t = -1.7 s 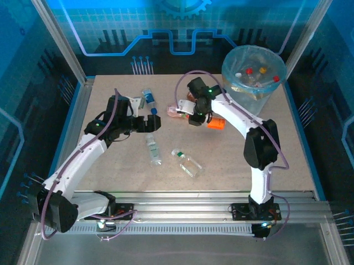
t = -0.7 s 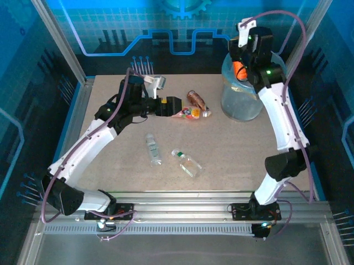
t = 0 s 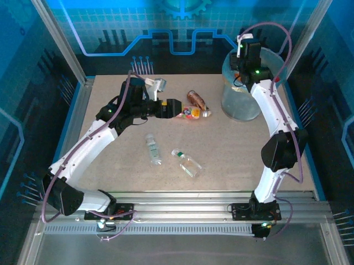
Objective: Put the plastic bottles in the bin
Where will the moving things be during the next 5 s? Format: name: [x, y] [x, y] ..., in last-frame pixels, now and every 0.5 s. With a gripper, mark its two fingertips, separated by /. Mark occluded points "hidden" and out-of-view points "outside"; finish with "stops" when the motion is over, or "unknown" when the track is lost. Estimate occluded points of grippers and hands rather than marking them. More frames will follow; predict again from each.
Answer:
robot's left gripper: [169, 105]/[183, 106] [169, 106]/[183, 106] [168, 106]/[182, 107] [154, 117]/[170, 118] [144, 123]/[162, 124] stops
robot's right gripper: [235, 56]/[246, 55] [238, 59]/[250, 59] [229, 56]/[243, 55] [185, 89]/[197, 82] [189, 117]/[199, 118] [198, 111]/[205, 115] [201, 111]/[208, 117] [202, 111]/[208, 117] [201, 109]/[206, 116] [199, 109]/[204, 115] [199, 106]/[202, 113]

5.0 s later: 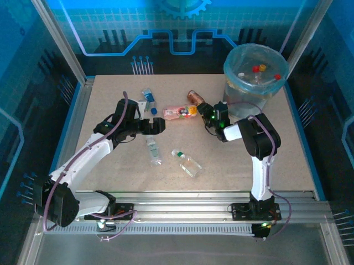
pink bottle: [183, 112] [184, 113] [184, 116] [182, 115] [176, 110] [169, 106] [198, 72] [227, 51] [240, 60] [248, 65] [248, 62]
robot's left gripper: [146, 124]/[163, 124] [146, 124]/[163, 124] [147, 125]/[164, 124] [147, 125]/[164, 124] [148, 120]/[164, 118] [144, 115]/[161, 113] [139, 104]/[156, 103] [162, 90]/[178, 92] [167, 95]/[183, 97] [166, 97]/[183, 99] [165, 97]/[182, 99]
robot's right gripper: [199, 106]/[202, 113] [200, 107]/[202, 112] [203, 112]/[204, 115] [201, 107]/[204, 110] [195, 104]/[198, 105] [184, 94]/[188, 94] [190, 67]/[196, 64] [254, 29]/[262, 29] [255, 42]/[261, 42] [255, 37]/[261, 37] [253, 34]/[260, 33]

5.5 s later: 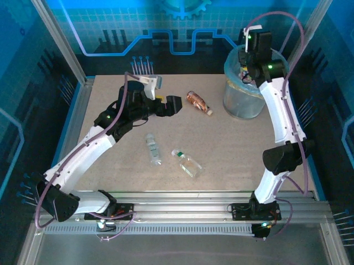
pink bottle: [247, 73] [247, 81] [249, 83] [250, 83] [251, 82] [251, 82] [252, 82] [252, 82] [252, 82] [252, 82] hidden
clear bottle with pale label: [153, 150] [153, 150] [153, 150] [153, 150] [153, 150] [153, 150] [153, 150] [154, 150] [157, 149] [161, 140] [203, 77]
robot's left gripper: [164, 98]/[181, 100] [160, 101]/[178, 102] [159, 103]/[176, 104] [158, 104]/[176, 105] [153, 107]/[171, 109] [140, 119]/[159, 120] [132, 131]/[151, 129] [127, 131]/[146, 129] [126, 131]/[145, 129] [125, 131]/[144, 129] [148, 112]/[165, 111]
robot's right gripper: [249, 52]/[254, 51] [250, 65]/[256, 65] [245, 72]/[255, 71] [245, 65]/[264, 67] [214, 65]/[232, 63] [178, 109]/[191, 103] [155, 139]/[166, 134] [144, 139]/[156, 136] [146, 141]/[153, 139] [147, 129]/[153, 127] [193, 56]/[201, 54]

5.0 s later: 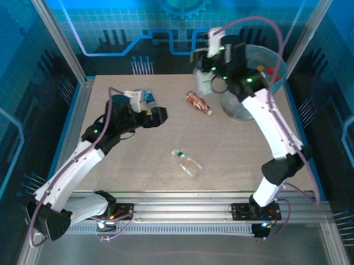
clear bottle with pale label: [203, 77] [237, 63] [238, 68] hidden hidden hidden hidden hidden hidden hidden hidden
clear bottle with green neck band: [188, 164] [188, 164] [188, 164] [188, 164] [188, 164] [188, 164] [188, 164] [207, 128] [231, 83] [240, 67] [238, 70]
robot's left gripper: [149, 112]/[166, 111] [167, 111]/[183, 112] [163, 111]/[180, 112] [163, 114]/[180, 115] [157, 129]/[175, 130] [135, 136]/[154, 136] [131, 136]/[151, 136] [133, 131]/[153, 131] [152, 116]/[170, 114] [169, 109]/[186, 109] [167, 112]/[184, 112]
robot's right gripper: [195, 54]/[203, 53] [239, 32]/[248, 32] [237, 41]/[252, 41] [229, 55]/[244, 55] [186, 129]/[197, 122] [172, 151]/[183, 142] [173, 158]/[183, 150] [174, 150]/[180, 146] [215, 74]/[223, 72] [239, 38]/[254, 37] [238, 46]/[254, 46]

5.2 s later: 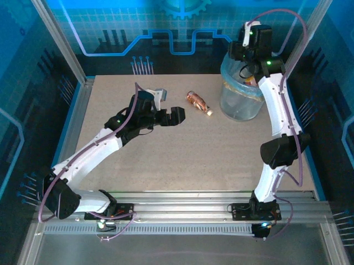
brown bottle: [199, 103] [199, 103] [199, 103] [199, 104] [196, 109] [198, 87] [219, 70] [237, 67] [245, 65] [245, 67] [247, 68]
robot's left gripper: [167, 113]/[184, 113] [157, 119]/[174, 118] [144, 117]/[161, 112] [149, 115]/[165, 111] [149, 115]/[165, 110] [149, 109]/[165, 104] [165, 107]/[181, 105] [175, 110]/[191, 110] [174, 111]/[191, 112] stops
robot's right gripper: [233, 47]/[249, 46] [185, 80]/[199, 74] [180, 101]/[193, 95] [186, 104]/[199, 98] [189, 108]/[197, 104] [184, 82]/[194, 78] [210, 60]/[222, 56] [241, 52]/[254, 52] [241, 54]/[253, 54] [241, 55]/[254, 54] [246, 55]/[259, 53]

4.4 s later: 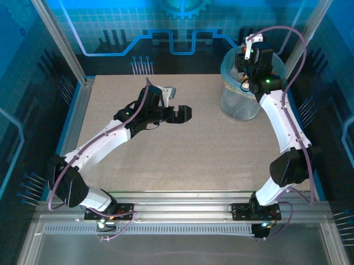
brown bottle: [245, 67] [247, 67] [247, 73] [249, 76] [250, 79] stops
bottle with blue cap and label: hidden hidden hidden hidden [149, 100] [149, 100] [149, 100] [150, 101] [150, 95] [164, 105] [175, 114]
robot's left gripper: [174, 112]/[191, 113] [174, 112]/[191, 113] [174, 112]/[191, 113] [169, 110]/[186, 110] [142, 107]/[158, 103] [137, 100]/[154, 95] [142, 100]/[156, 97] [145, 104]/[154, 102] [147, 97]/[156, 96] [169, 109]/[177, 115] [173, 119]/[178, 128]
robot's right gripper: [241, 55]/[254, 54] [245, 55]/[258, 53] [243, 56]/[261, 54] [243, 60]/[259, 58] [214, 68]/[230, 65] [185, 92]/[200, 87] [184, 100]/[198, 96] [187, 105]/[201, 100] [204, 106]/[219, 102] [215, 111]/[229, 107] [211, 118]/[222, 109]

